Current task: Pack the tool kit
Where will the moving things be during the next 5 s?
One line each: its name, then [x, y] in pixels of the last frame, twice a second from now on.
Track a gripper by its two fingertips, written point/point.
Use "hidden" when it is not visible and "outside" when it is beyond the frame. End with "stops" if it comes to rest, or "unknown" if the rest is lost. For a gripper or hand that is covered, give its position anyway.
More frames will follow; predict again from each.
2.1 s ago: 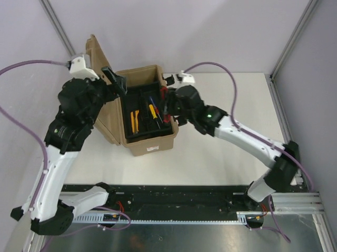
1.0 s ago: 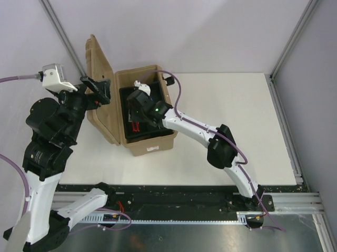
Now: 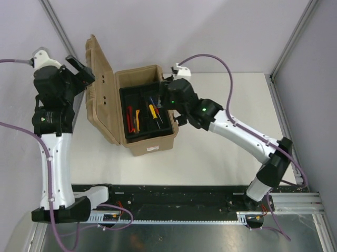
tan plastic toolbox: [134, 105] [138, 104] [142, 104] [146, 108] [146, 109] [146, 109] [145, 109] stops
robot's left gripper: [72, 81]/[89, 69] [85, 81]/[91, 73] [109, 79]/[118, 72] [130, 82]/[140, 77] [142, 84]/[153, 83] [153, 115]/[168, 119] [141, 117]/[157, 122] [136, 111]/[153, 115] [143, 109]/[160, 113] [142, 114]/[159, 117] [146, 115]/[161, 119]
robot's right gripper: [157, 97]/[167, 97] [183, 103]/[192, 105] [190, 108]/[199, 109] [195, 110]/[204, 112] [203, 120]/[211, 124] [191, 129]/[197, 134] [173, 139]/[178, 142] [170, 140]/[175, 145] [177, 128]/[180, 134] [174, 125]/[173, 131] [175, 121]/[174, 128]

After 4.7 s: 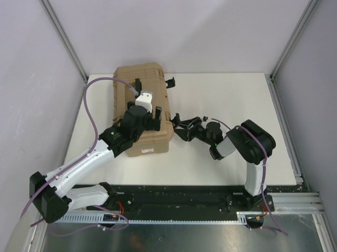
robot's left gripper: [143, 114]/[159, 118] [148, 116]/[162, 119] [152, 116]/[166, 118] [152, 115]/[166, 118] [151, 115]/[165, 118] [150, 115]/[165, 118] [149, 116]/[165, 118] [150, 116]/[165, 118] [152, 116]/[166, 118] [155, 116]/[166, 119] [156, 116]/[167, 119]
robot's right gripper: [174, 122]/[173, 129] [175, 121]/[174, 128] [175, 118]/[175, 126] [176, 120]/[178, 128] [181, 123]/[185, 129] [190, 116]/[193, 117] [190, 119]/[190, 119] [184, 122]/[184, 122] [184, 127]/[184, 127] [182, 130]/[182, 130] [177, 133]/[177, 133]

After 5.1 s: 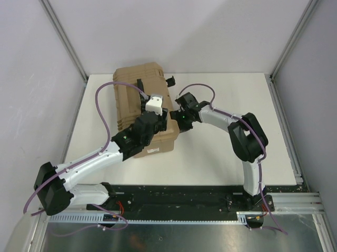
tan plastic toolbox: [146, 110] [146, 110] [146, 110] [146, 110] [142, 111] [138, 113] stops
robot's left gripper: [157, 116]/[167, 119] [157, 117]/[171, 120] [134, 113]/[153, 115] [116, 108]/[135, 104] [118, 101]/[136, 98] [131, 92]/[148, 93] [137, 73]/[155, 72] [132, 67]/[148, 64] [142, 72]/[155, 73] stops
robot's right gripper: [175, 134]/[175, 134] [179, 132]/[179, 132] [183, 108]/[192, 111] [169, 107]/[173, 108] [167, 116]/[167, 116] [177, 125]/[182, 126] [187, 107]/[192, 112] [182, 98]/[185, 101] [174, 91]/[176, 95] [168, 90]/[168, 95] [167, 89]/[167, 94]

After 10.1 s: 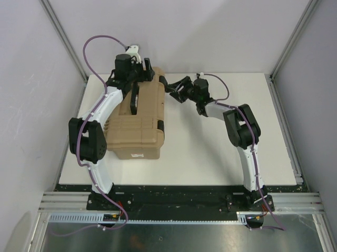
robot's left gripper: [141, 73]/[154, 73] [141, 73]/[154, 73] [141, 73]/[154, 73] [139, 73]/[152, 73] [149, 76]/[160, 77] [152, 79]/[167, 82] [126, 68]/[144, 66] [114, 91]/[129, 85] [117, 91]/[132, 88] [121, 91]/[136, 89] [122, 91]/[136, 90]
robot's right gripper: [167, 87]/[170, 94] [170, 91]/[173, 94] [182, 87]/[184, 88] [179, 92]/[179, 92] [177, 96]/[177, 96] [177, 99]/[177, 99] [179, 99]/[179, 99] [177, 92]/[177, 92] [176, 93]/[177, 93] [176, 93]/[176, 93] [175, 96]/[176, 96]

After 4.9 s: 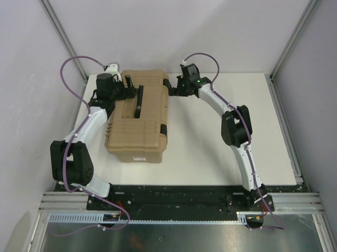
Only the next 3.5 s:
tan plastic toolbox: [139, 117] [139, 117] [140, 117] [142, 116] [145, 116] [149, 119] stops
robot's left gripper: [122, 91]/[136, 90] [123, 92]/[137, 91] [124, 91]/[138, 91] [127, 90]/[141, 90] [131, 90]/[146, 91] [123, 91]/[140, 89] [102, 107]/[121, 103] [96, 123]/[116, 119]
robot's right gripper: [176, 95]/[176, 95] [174, 99]/[174, 99] [172, 101]/[172, 101] [170, 104]/[170, 104] [175, 107]/[177, 107] [191, 95]/[202, 99] [237, 91]/[250, 98] [260, 101]/[274, 111]

